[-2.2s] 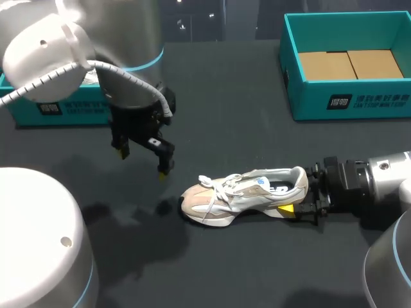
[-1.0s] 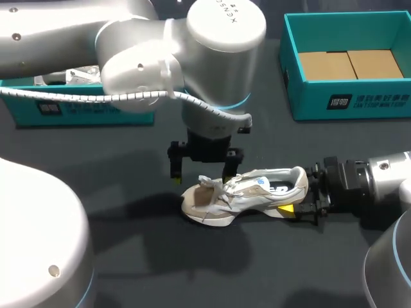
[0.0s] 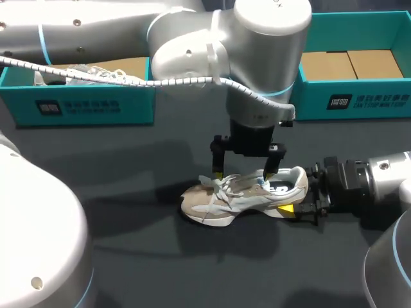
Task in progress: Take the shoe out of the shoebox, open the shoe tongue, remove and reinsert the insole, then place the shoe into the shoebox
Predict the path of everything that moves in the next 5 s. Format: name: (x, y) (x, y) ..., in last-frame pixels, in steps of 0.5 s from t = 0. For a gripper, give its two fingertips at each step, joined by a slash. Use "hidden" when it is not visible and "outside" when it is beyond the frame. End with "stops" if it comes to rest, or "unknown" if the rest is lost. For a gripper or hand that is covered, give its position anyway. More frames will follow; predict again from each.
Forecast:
robot's left gripper: (223, 177)/(262, 178) (238, 176)/(275, 176) (241, 177)/(277, 181) (244, 177)/(277, 182) (243, 179)/(274, 186) (237, 182)/(267, 191) (233, 181)/(262, 189) (235, 183)/(254, 187) (239, 178)/(253, 180) (245, 181)/(246, 181) (221, 180)/(222, 180)

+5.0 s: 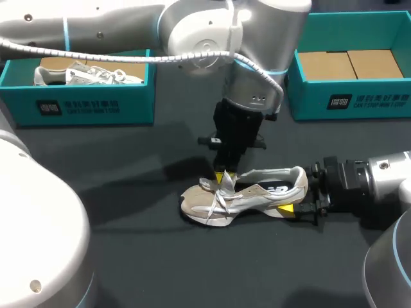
robot's left gripper: (221, 180)/(222, 180) (201, 187)/(202, 187) (178, 198)/(195, 196) (175, 199)/(197, 197) (191, 178)/(211, 176) (223, 161)/(230, 161) (237, 156)/(237, 156) (247, 154)/(247, 154) (256, 160)/(256, 160) (267, 166)/(267, 166) (275, 172)/(275, 172)

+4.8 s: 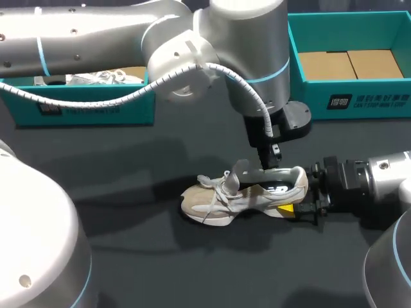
blue and black insole: (245, 198) (245, 198) (245, 198) (245, 198) (245, 198) (245, 198) (245, 198) (245, 196) (245, 193) (246, 191) (248, 185)
robot's left gripper: (269, 171)/(269, 171) (274, 174)/(274, 174) (272, 184)/(272, 184) (263, 191)/(263, 192) (259, 196)/(259, 199) (258, 193)/(259, 206) (258, 193)/(260, 207) (259, 196)/(260, 197) (256, 188)/(256, 189) (257, 184)/(257, 185) (255, 178)/(255, 179)

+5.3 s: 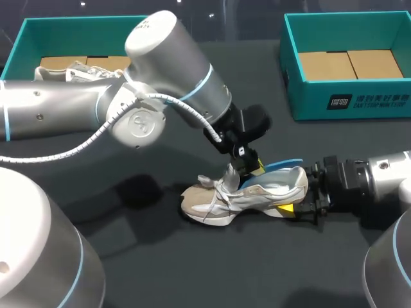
blue and black insole: (250, 182) (263, 179) (264, 180) (264, 180) (264, 180) (265, 178) (267, 175) (277, 166) (281, 153) (288, 130) (276, 130)
robot's left gripper: (260, 173)/(260, 174) (280, 170)/(281, 175) (281, 171)/(285, 185) (281, 170)/(287, 188) (281, 169)/(288, 186) (278, 168)/(284, 182) (287, 171)/(288, 172) (303, 161)/(303, 163) (295, 155)/(295, 157) (304, 119)/(305, 120) (291, 114)/(291, 115)

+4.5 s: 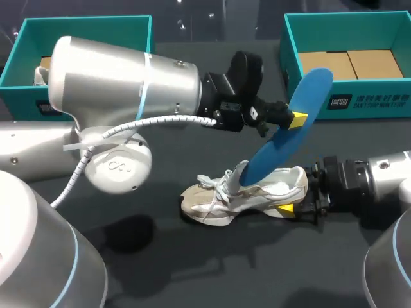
blue and black insole: (288, 130) (276, 130) (254, 133) (238, 136) (221, 139) (218, 139) stops
robot's left gripper: (304, 119)/(305, 120) (291, 114)/(291, 115) (269, 117)/(270, 118) (251, 118)/(252, 119) (233, 123)/(234, 123) (228, 123)/(228, 124) stops
robot's right gripper: (278, 209)/(277, 184) (278, 209)/(277, 184) (278, 209)/(277, 184) (278, 209)/(277, 184) (278, 209)/(277, 184) (278, 209)/(277, 184) (280, 211)/(278, 182) (284, 206)/(285, 177) (285, 207)/(287, 176) (280, 206)/(284, 176) (280, 195)/(285, 168)

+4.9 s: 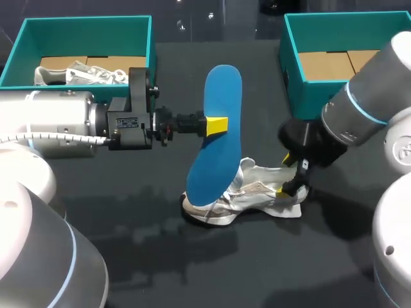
white and beige sneaker: (245, 194) (245, 195) (245, 195) (245, 195) (245, 195) (245, 195) (245, 195) (240, 192) (238, 185) (237, 181) (236, 180)
robot's right gripper: (279, 195)/(285, 169) (278, 195)/(284, 167) (278, 193)/(284, 164) (272, 185)/(277, 156) (262, 187)/(267, 160) (259, 191)/(264, 167) (260, 187)/(261, 182) (259, 185)/(259, 184) (255, 179)/(256, 178) (258, 181)/(259, 180) (253, 186)/(255, 186)

